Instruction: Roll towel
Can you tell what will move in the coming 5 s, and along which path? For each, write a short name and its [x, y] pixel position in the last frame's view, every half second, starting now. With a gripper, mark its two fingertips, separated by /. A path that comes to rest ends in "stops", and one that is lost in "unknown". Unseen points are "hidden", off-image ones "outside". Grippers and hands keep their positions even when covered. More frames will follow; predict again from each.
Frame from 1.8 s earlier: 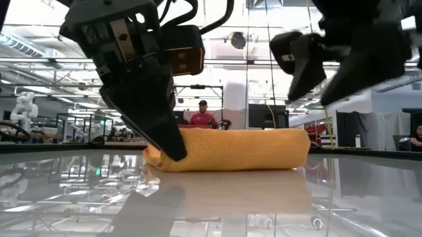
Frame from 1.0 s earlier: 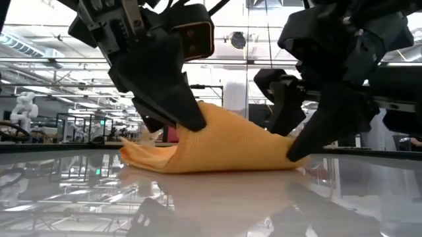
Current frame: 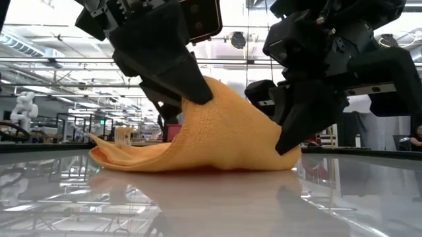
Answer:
orange towel: [210, 137] [214, 144] [218, 143] [218, 141] [194, 140] [173, 145] stops
robot's left gripper: [205, 104]/[202, 96] [154, 145]/[136, 107] [153, 163]/[147, 158] [184, 158]/[180, 158] [192, 155]/[189, 156] [185, 158]/[182, 159] [196, 149]/[191, 150] [194, 108]/[185, 106] [147, 72]/[121, 52] [149, 77]/[128, 70] [128, 125]/[104, 135]
robot's right gripper: [275, 151]/[274, 151] [286, 158]/[285, 158] [301, 160]/[300, 160] [271, 148]/[271, 148] [241, 167]/[240, 167] [229, 162]/[229, 162] [228, 163]/[223, 161] [230, 165]/[229, 165] [232, 166]/[232, 166] [232, 166]/[231, 166] [228, 166]/[228, 166]

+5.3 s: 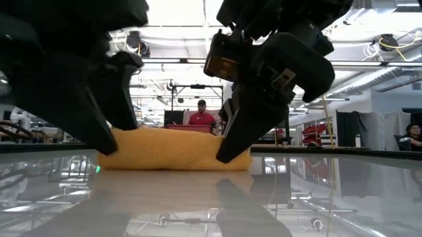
orange towel: [173, 150] [177, 153] [182, 151] [187, 151] [188, 151] [178, 152] [161, 152] [168, 148] [188, 145] [191, 147] [191, 150]
robot's left gripper: [140, 137]/[119, 150] [141, 169]/[130, 179] [130, 180]/[128, 181] [134, 166]/[132, 167] [132, 175]/[130, 175] [127, 171]/[124, 170] [110, 163]/[100, 157] [100, 148]/[78, 140] [116, 56]/[100, 46] [149, 83]/[124, 89] [155, 139]/[124, 155]
robot's right gripper: [227, 164]/[226, 164] [227, 158]/[227, 159] [254, 113]/[236, 127] [279, 110]/[252, 112] [297, 127]/[265, 122] [281, 151]/[251, 140] [264, 169]/[242, 159] [271, 178]/[269, 177] [278, 172]/[278, 172] [247, 151]/[247, 151] [246, 149]/[246, 149]

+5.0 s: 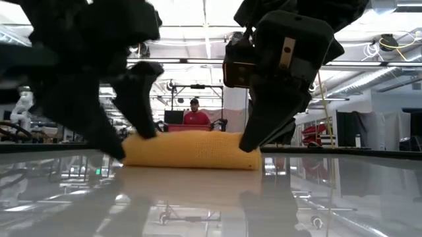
orange towel: [191, 150] [197, 150] [202, 149] [210, 146] [211, 144] [204, 148] [200, 150] [199, 149] [200, 149] [206, 148] [222, 144]
robot's left gripper: [155, 139]/[124, 155] [151, 163]/[138, 171] [145, 170]/[144, 171] [146, 151]/[145, 151] [160, 130]/[160, 129] [160, 126]/[160, 126] [182, 147]/[173, 134] [180, 108]/[162, 96] [181, 79]/[153, 82] [167, 139]/[136, 156] [170, 164]/[157, 173]
robot's right gripper: [246, 149]/[246, 149] [247, 144]/[247, 144] [263, 98]/[256, 109] [320, 90]/[284, 94] [287, 120]/[255, 108] [265, 159]/[247, 144] [247, 159]/[244, 156] [251, 162]/[250, 162] [251, 163]/[250, 163] [249, 160]/[248, 161] [253, 151]/[253, 151]

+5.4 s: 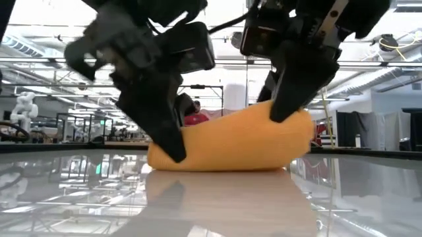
orange towel: [234, 142] [228, 143] [223, 149] [222, 150] [219, 152] [216, 153] [216, 144] [214, 147] [219, 150] [230, 154] [239, 152]
robot's left gripper: [178, 165]/[176, 165] [182, 141]/[182, 137] [164, 171]/[163, 169] [168, 168]/[167, 165] [168, 167]/[168, 162] [174, 165]/[173, 153] [175, 110]/[171, 102] [183, 83]/[172, 82] [185, 144]/[163, 153] [186, 167]/[173, 171] [196, 167]/[191, 167]
robot's right gripper: [274, 121]/[273, 123] [292, 136]/[288, 143] [299, 122]/[287, 130] [311, 103]/[281, 101] [299, 154]/[273, 144] [292, 168]/[272, 161] [296, 175]/[280, 172] [289, 174]/[279, 174] [288, 171]/[279, 173] [294, 163]/[285, 168] [315, 124]/[297, 133]

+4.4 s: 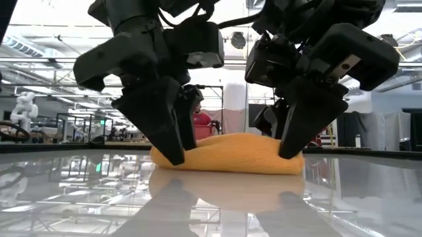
orange towel: [229, 154] [237, 152] [243, 150] [236, 147] stops
robot's left gripper: [189, 164]/[175, 169] [194, 168]/[188, 168] [208, 163]/[207, 162] [205, 108]/[200, 98] [173, 45]/[169, 34] [124, 88]/[123, 73] [111, 117]/[112, 103] [104, 128]/[106, 117] stops
robot's right gripper: [296, 168]/[287, 172] [312, 135]/[294, 143] [323, 69]/[307, 82] [342, 21]/[327, 38] [354, 35]/[342, 52] [358, 84]/[348, 99] [346, 85]/[339, 98] [344, 87]/[337, 96] stops

